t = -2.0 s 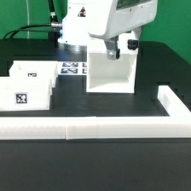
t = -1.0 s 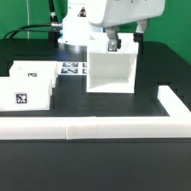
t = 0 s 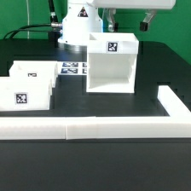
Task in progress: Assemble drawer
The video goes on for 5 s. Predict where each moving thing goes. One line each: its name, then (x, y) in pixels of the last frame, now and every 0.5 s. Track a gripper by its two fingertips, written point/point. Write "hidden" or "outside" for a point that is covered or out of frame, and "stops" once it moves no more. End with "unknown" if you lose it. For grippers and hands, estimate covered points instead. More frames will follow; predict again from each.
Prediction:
white drawer housing: (112, 63) (112, 63) (112, 63) (111, 63) (109, 63) (106, 66) (104, 73) (113, 84) (117, 85) (123, 83) (131, 81)
gripper: (117, 31)/(142, 31) (116, 33)/(143, 33) (117, 37)/(146, 37) (119, 42)/(143, 41) (130, 41)/(132, 41) (130, 41)/(132, 41) (129, 48)/(131, 48) (141, 60)/(143, 60) (147, 61)/(150, 61) (152, 61)/(155, 61) (157, 61)/(159, 61)

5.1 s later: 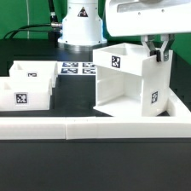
white drawer housing: (133, 81) (143, 80) (147, 80) (154, 87) stops
gripper: (158, 61)/(160, 61) (153, 61)/(154, 61) (155, 62)/(155, 63) (162, 71)/(163, 71) (162, 71)/(166, 72) (158, 69)/(172, 75) (152, 51)/(176, 54) (147, 44)/(179, 44) (124, 43)/(163, 41) (104, 44)/(142, 40) (68, 53)/(104, 50)

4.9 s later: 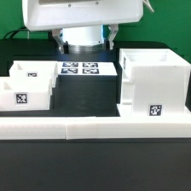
white drawer with knob: (24, 93) (24, 93) (24, 93) (24, 93) (24, 93) (24, 93) (25, 93) (33, 91) (47, 90) (54, 95) (64, 98)
gripper: (70, 51)/(106, 48) (62, 55)/(97, 51) (33, 76)/(65, 73) (33, 91)/(64, 89) (34, 95)/(65, 93) (46, 94)/(53, 94) (48, 94)/(50, 94) (57, 91)/(59, 91) (70, 89)/(72, 89) (69, 92)/(70, 92) (67, 93)/(68, 93)

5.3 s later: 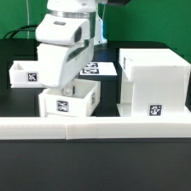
white drawer with knob: (70, 100) (78, 100) (81, 101) (91, 105) (94, 106) (96, 106) (96, 106) (97, 106) (98, 107) (101, 108) (101, 108)
gripper: (68, 94)/(69, 93) (67, 94)/(67, 93) (71, 95)/(71, 94) (81, 97)/(81, 96) (80, 98)/(80, 97) (84, 99)/(84, 98) (84, 100)/(84, 99) (86, 101)/(86, 101) stops

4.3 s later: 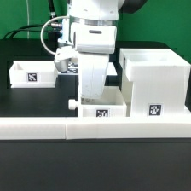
white drawer with knob: (101, 108) (101, 108) (101, 108) (101, 108) (103, 108) (106, 108) (111, 108) (113, 108) stops
gripper: (87, 102)/(86, 101) (86, 102)/(86, 101) (87, 101)/(86, 100) (87, 101)/(87, 100) (89, 102)/(89, 101) (92, 102)/(92, 101) (95, 102)/(95, 101) (97, 102)/(97, 101) (97, 102)/(96, 97) (96, 90)/(95, 77) (74, 76)/(74, 63)

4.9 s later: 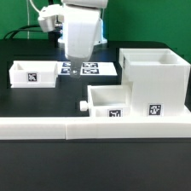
white drawer with knob: (113, 108) (113, 108) (113, 108) (114, 108) (120, 107) (120, 107) (124, 107) (134, 107) (138, 107) stops
gripper: (75, 75)/(75, 63) (56, 90)/(55, 76) (58, 103)/(57, 88) (74, 109)/(73, 92) (83, 109)/(86, 92) (82, 109)/(87, 92) (84, 109)/(88, 92) (101, 110)/(98, 93) (109, 112)/(107, 93) (106, 112)/(103, 94) (95, 105)/(93, 88)

